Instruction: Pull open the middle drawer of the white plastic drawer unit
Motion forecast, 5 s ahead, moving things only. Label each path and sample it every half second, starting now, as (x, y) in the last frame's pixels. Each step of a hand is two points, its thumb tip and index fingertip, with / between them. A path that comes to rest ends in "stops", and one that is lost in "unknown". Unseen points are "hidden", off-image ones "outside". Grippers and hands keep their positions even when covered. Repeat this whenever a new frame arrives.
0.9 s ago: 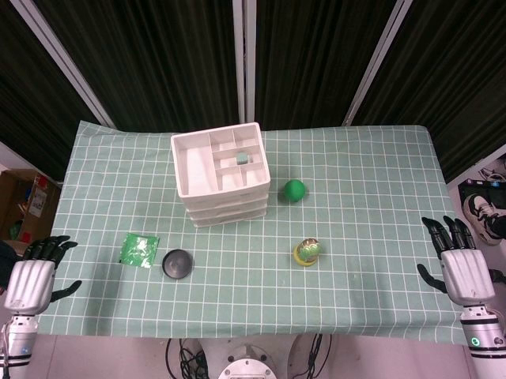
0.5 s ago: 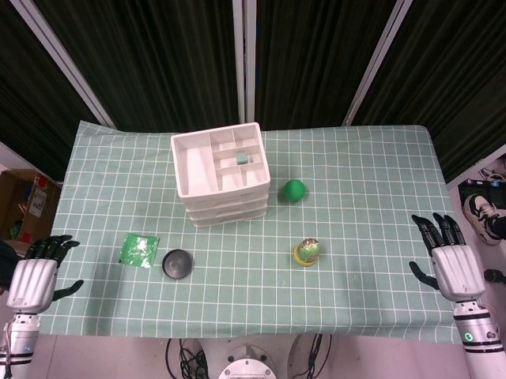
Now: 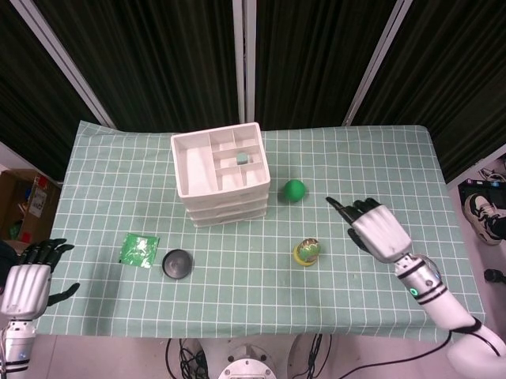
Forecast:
clear plastic drawer: (225, 195) (225, 195) (225, 195) (225, 195) (226, 194) (232, 196) (234, 200) (234, 200) (234, 200) (235, 202) (241, 215)
left robot hand: (79, 284)/(74, 246) (75, 287)/(68, 250) (72, 287)/(64, 250) (67, 288)/(58, 252) (66, 289)/(57, 253) (66, 289)/(56, 253) (66, 289)/(57, 253) (67, 289)/(57, 253) (69, 287)/(59, 251) stops
right robot hand: (349, 230)/(327, 198) (272, 235)/(255, 219) (244, 235)/(237, 217) (234, 226)/(231, 211) (237, 223)/(237, 209) (241, 224)/(243, 210) (242, 234)/(242, 222) (248, 244)/(239, 226) (262, 227)/(247, 209) (268, 219)/(259, 205) (278, 234)/(268, 218)

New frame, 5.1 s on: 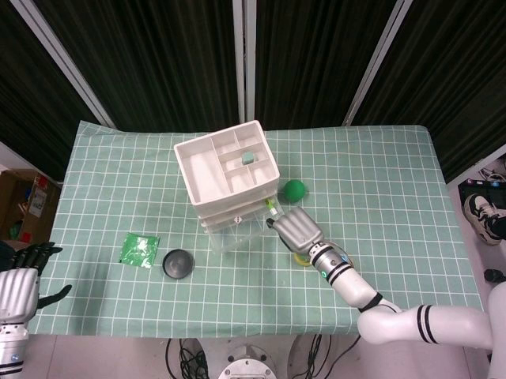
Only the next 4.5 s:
clear plastic drawer: (242, 216) (247, 227) stops
small white die: (238, 220) (243, 231) (244, 232) hidden hidden hidden hidden hidden hidden (299, 220)
left robot hand: (71, 286)/(62, 249) (71, 286)/(63, 249) (70, 286)/(62, 249) (66, 290)/(57, 253) (65, 291)/(55, 255) (64, 291)/(54, 255) (65, 289)/(55, 253) (72, 286)/(62, 250) (74, 286)/(66, 250) (75, 285)/(66, 248)
right robot hand: (280, 236)/(270, 220) (286, 248)/(272, 229) (277, 242)/(254, 216) (243, 233)/(231, 220) (238, 234)/(227, 225) (240, 233)/(230, 225) (250, 227)/(242, 219) (293, 218)/(287, 207) (310, 224)/(302, 210) (328, 224)/(313, 194)

